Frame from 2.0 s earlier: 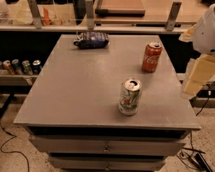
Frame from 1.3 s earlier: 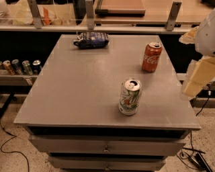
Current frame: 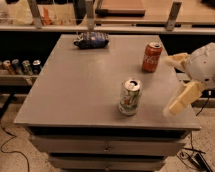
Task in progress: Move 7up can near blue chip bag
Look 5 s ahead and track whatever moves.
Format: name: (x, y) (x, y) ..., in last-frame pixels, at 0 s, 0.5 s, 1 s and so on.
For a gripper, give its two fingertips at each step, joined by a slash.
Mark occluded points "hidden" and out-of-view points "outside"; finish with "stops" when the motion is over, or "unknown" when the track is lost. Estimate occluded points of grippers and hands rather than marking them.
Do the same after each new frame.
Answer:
7up can: (130, 97) (130, 97) (130, 97) (130, 97) (130, 97) (130, 97) (130, 98) (131, 97) (133, 90) (134, 79) (132, 77)
robot gripper: (166, 113)/(163, 60) (158, 114)/(152, 65) (152, 116)/(146, 68) (148, 118)/(142, 69) (143, 120)/(138, 71) (134, 111)/(135, 79) (131, 105)/(134, 84) (131, 104)/(134, 82) (134, 97)/(137, 75) (134, 86)/(137, 63) (131, 83)/(135, 61)

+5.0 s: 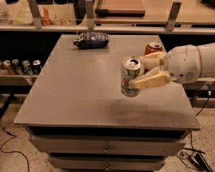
7up can: (132, 77) (118, 68) (105, 60) (104, 51) (104, 43) (103, 41) (102, 40) (100, 39) (99, 37) stops
robot gripper: (131, 83)/(135, 61) (116, 73)/(120, 55) (101, 63)/(106, 49) (99, 53)/(105, 41) (99, 45)/(105, 34) (98, 43)/(103, 32) (96, 41)/(102, 31) (94, 40)/(101, 30) (94, 38)/(100, 29) stops

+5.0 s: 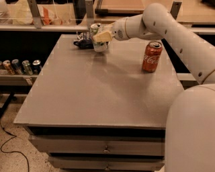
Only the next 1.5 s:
7up can: (98, 38) (100, 39) (101, 41) (101, 41)
robot gripper: (93, 38)/(100, 30) (92, 40)/(101, 28) (91, 43)/(102, 26) (94, 44)/(106, 26)

